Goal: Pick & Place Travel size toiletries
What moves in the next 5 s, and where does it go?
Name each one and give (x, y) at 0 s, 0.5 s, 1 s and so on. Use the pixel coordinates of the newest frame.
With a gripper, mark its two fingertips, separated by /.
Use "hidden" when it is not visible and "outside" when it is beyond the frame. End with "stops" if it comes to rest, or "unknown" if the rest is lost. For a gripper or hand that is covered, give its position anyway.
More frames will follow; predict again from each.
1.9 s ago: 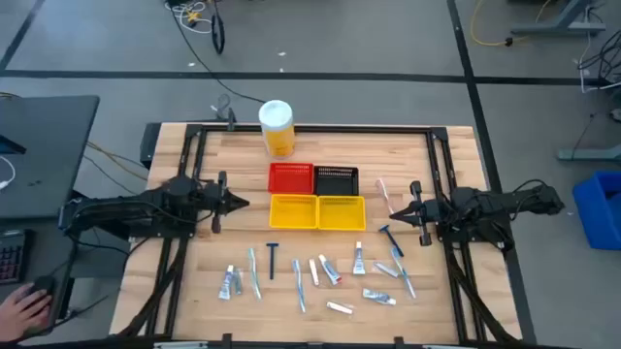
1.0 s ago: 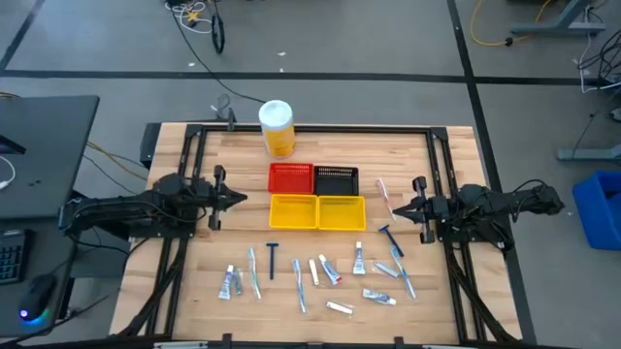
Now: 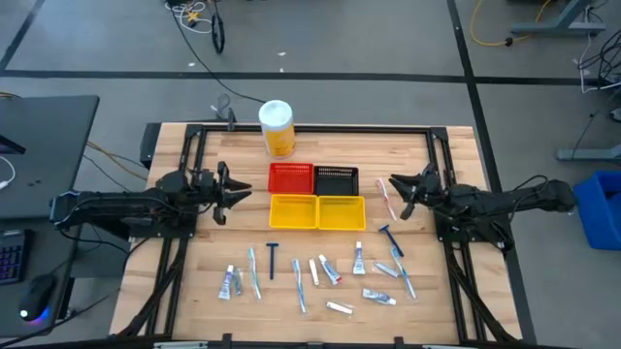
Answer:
pink wrapped toothbrush: (386, 198) (386, 198) (386, 198) (386, 198) (387, 195) (386, 180) (356, 189) (349, 213) stops
robot's right gripper: (389, 178)/(391, 174) (386, 181)/(392, 176) (387, 195)/(394, 190) (383, 196)/(390, 192) (386, 192)/(387, 192) (383, 178)/(384, 177) (354, 188)/(354, 187) (347, 220)/(348, 219) (343, 218)/(344, 216) (342, 218)/(343, 212) (361, 221)/(363, 213)

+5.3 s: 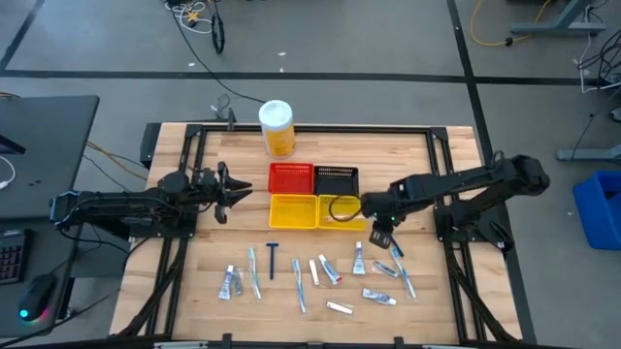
slim pale blue tube: (386, 269) hidden hidden hidden hidden hidden hidden (323, 195) (312, 188) (307, 190) (304, 197)
robot's left gripper: (252, 186)/(252, 191) (252, 185)/(252, 190) (252, 185)/(252, 190) (252, 185)/(252, 190) (252, 185)/(252, 190) (252, 185)/(252, 190) (257, 195)/(257, 200) (292, 192)/(292, 203) (316, 190)/(316, 204) (317, 191)/(317, 199) (315, 197)/(315, 201)
robot's right gripper: (376, 232)/(379, 224) (381, 260)/(384, 251) (384, 271)/(387, 262) (384, 273)/(387, 265) (385, 270)/(386, 266) (368, 263)/(369, 260) (331, 219)/(332, 216) (322, 198)/(322, 194) (313, 192)/(313, 188) (309, 192)/(309, 188) (312, 197)/(313, 190)

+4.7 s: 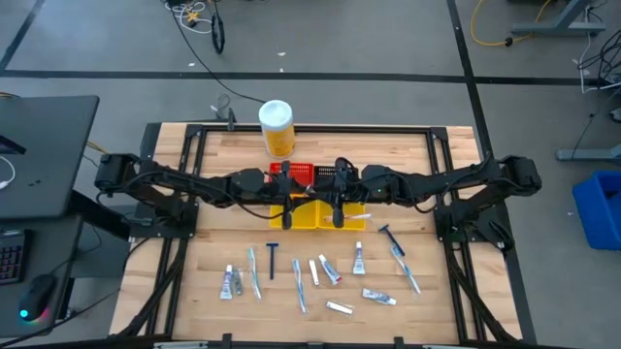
slim pale blue tube: (307, 191) (303, 201) hidden hidden hidden (295, 212) stops
robot's left gripper: (317, 194)/(317, 198) (307, 203)/(307, 207) (292, 203)/(293, 206) (294, 199)/(295, 202) (296, 210)/(296, 214) (293, 211)/(293, 219) (293, 213)/(293, 222) (295, 210)/(295, 219) (297, 220)/(297, 229) stops
robot's right gripper: (309, 192)/(309, 188) (321, 201)/(323, 192) (327, 207)/(330, 198) (324, 206)/(327, 196) (323, 205)/(326, 196) (326, 208)/(328, 198) (329, 237)/(330, 224) (348, 256)/(352, 246) (359, 252)/(367, 245) (354, 253)/(360, 247) (356, 254)/(358, 250)

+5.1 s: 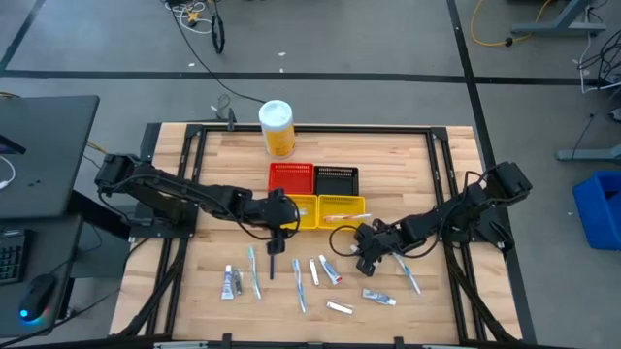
blue and white toothpaste tube: (362, 257) (352, 223) (343, 190) (341, 182) stops
robot's left gripper: (297, 221)/(297, 231) (288, 215)/(288, 224) (288, 209)/(290, 218) (290, 208)/(291, 218) (290, 208)/(291, 218) (289, 213)/(291, 222) (282, 239)/(285, 245) (273, 255)/(277, 259) (271, 256)/(275, 260) (269, 251)/(276, 259) (270, 248)/(278, 255)
robot's right gripper: (356, 254)/(358, 250) (343, 251)/(344, 246) (333, 185)/(335, 180) (335, 175)/(337, 171) (337, 177)/(340, 172) (333, 177)/(338, 168) (332, 182)/(336, 171) (330, 193)/(334, 180) stops

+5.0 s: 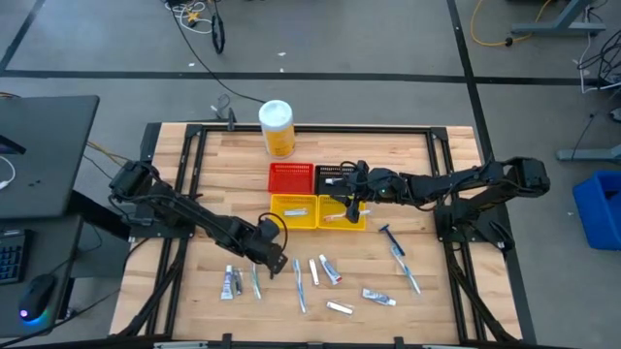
robot's left gripper: (270, 248)/(278, 255) (269, 249)/(278, 256) (271, 253)/(279, 260) (265, 254)/(267, 256) (276, 257)/(277, 258) (288, 205)/(289, 206) (294, 175)/(294, 177) (284, 179)/(284, 181) (287, 178)/(288, 184) (297, 178)/(299, 187) (300, 177)/(300, 186)

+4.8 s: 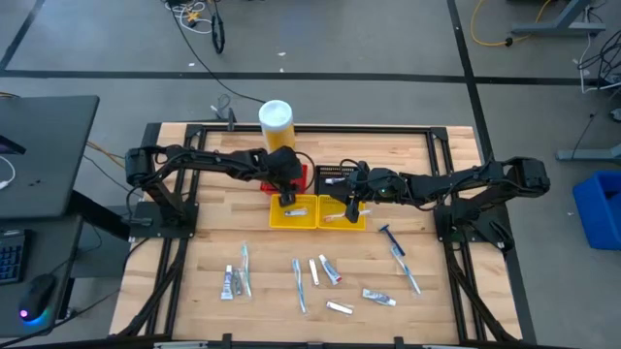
robot's left gripper: (298, 178)/(299, 186) (299, 181)/(300, 189) (306, 181)/(306, 189) (311, 178)/(312, 187) (298, 187)/(299, 196) (295, 215)/(296, 225) (291, 235)/(293, 244) (288, 244)/(289, 253) stops
robot's right gripper: (331, 196)/(334, 185) (331, 196)/(334, 185) (331, 195)/(334, 185) (331, 196)/(334, 185) (345, 215)/(346, 204) (373, 246)/(375, 236) (388, 259)/(391, 250) (401, 267)/(405, 259) (402, 268)/(407, 259) (403, 264)/(406, 260) (400, 269)/(400, 268)

